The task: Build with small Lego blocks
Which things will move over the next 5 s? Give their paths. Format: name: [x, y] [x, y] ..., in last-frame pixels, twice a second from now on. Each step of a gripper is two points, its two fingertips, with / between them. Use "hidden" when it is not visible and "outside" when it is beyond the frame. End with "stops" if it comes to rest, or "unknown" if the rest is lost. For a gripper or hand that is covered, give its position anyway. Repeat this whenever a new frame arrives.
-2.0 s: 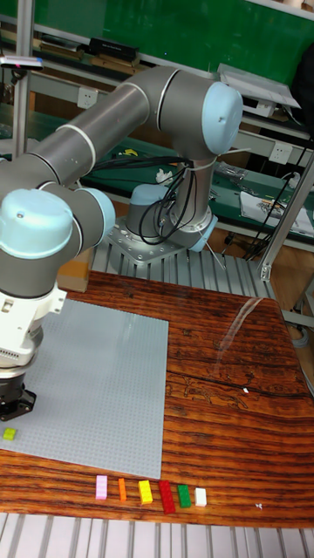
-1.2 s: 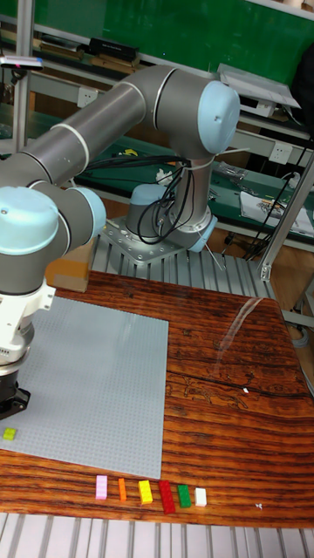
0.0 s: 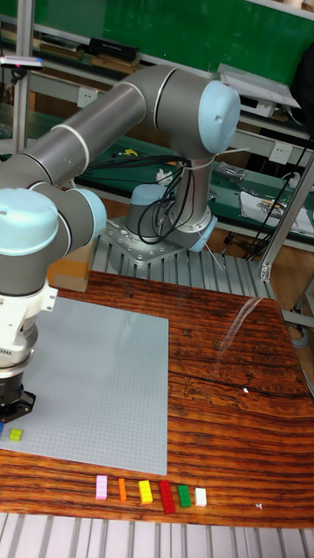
lime green Lego brick: [15, 435] [23, 436] [28, 438] stops
blue Lego brick: [0, 428] [4, 430] [9, 432] stops
black two-finger gripper: [0, 433]/[0, 434] [0, 434]/[0, 435] [2, 435]/[5, 436] [10, 433]/[15, 435] [29, 441]/[37, 443] [52, 455]/[66, 458] [75, 470]/[94, 473] [87, 486]/[109, 489] [90, 497]/[111, 499] [90, 500]/[110, 502] [89, 503]/[109, 505]

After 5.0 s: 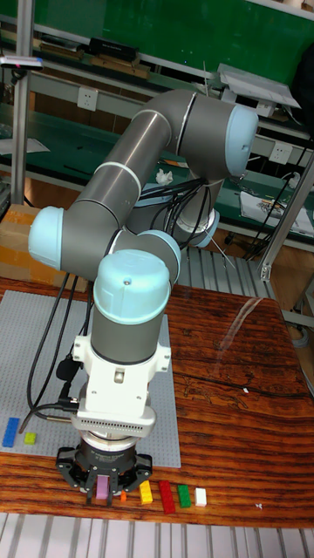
pink Lego brick: [102, 487] [102, 487] [103, 487] [102, 486] [86, 477] [70, 468] [58, 457] [52, 442] [46, 427] [48, 428] [51, 430]
black two-finger gripper: [89, 503]/[109, 505] [88, 500]/[107, 502] [93, 497]/[109, 499] [93, 494]/[107, 497] [77, 485]/[91, 488] [61, 475]/[75, 479] [49, 464]/[63, 467] [43, 449]/[56, 452] [37, 433]/[50, 437] [40, 435]/[53, 438] [42, 437]/[56, 440]

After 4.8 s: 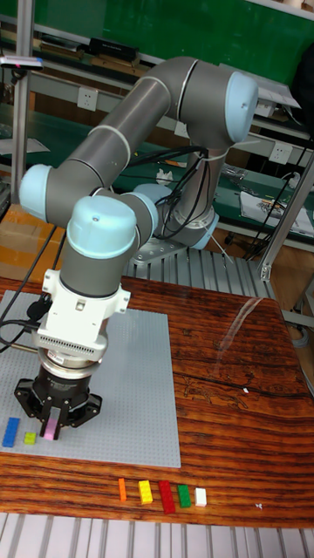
pink Lego brick: [51, 429] [52, 432] [53, 436] [47, 443] [46, 443] [49, 439] [50, 438] [51, 437] stops
black two-finger gripper: [42, 435]/[55, 439] [43, 439]/[57, 442] [44, 443]/[58, 445] [39, 450]/[53, 452] [38, 450]/[53, 452] [41, 447]/[55, 449] [42, 445]/[57, 447] [43, 445]/[58, 447] stops

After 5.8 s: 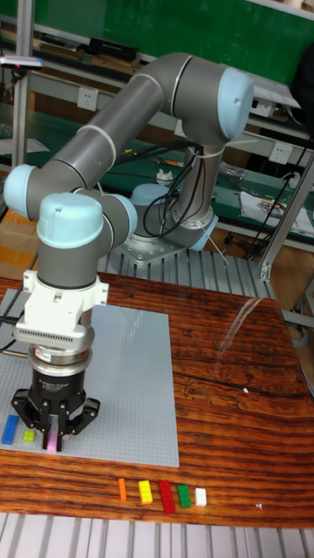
pink Lego brick: [53, 441] [53, 436] [53, 430] [53, 429] [53, 429] [52, 428] [50, 427] stops
lime green Lego brick: [29, 436] [29, 433] [29, 430] [29, 430] [29, 430] [27, 429] [25, 428] stops
blue Lego brick: [10, 430] [10, 427] [10, 424] [10, 423] [10, 423] [9, 422] [7, 421] stops
black two-finger gripper: [45, 448]/[59, 450] [45, 443]/[59, 445] [45, 436]/[59, 439] [45, 435]/[59, 438] [45, 435]/[59, 438] [43, 435]/[59, 438] [40, 435]/[58, 438] [38, 435]/[58, 438] [36, 433]/[58, 436] [40, 431]/[56, 433] [46, 430]/[55, 432]

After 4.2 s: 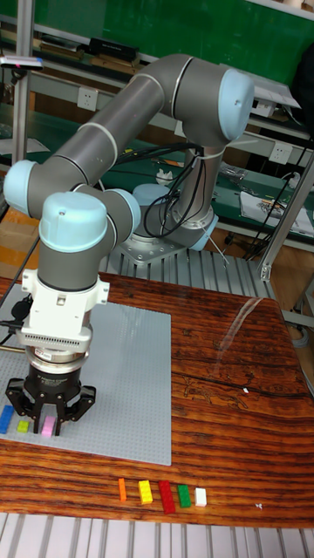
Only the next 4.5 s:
black two-finger gripper: [36, 432]/[57, 434] [42, 431]/[56, 433] [48, 430]/[54, 431] [50, 429]/[54, 430] [50, 429]/[54, 430] [46, 429]/[50, 430] [36, 429]/[40, 431] [26, 430]/[30, 431] [19, 433]/[24, 434] [16, 435]/[21, 437]

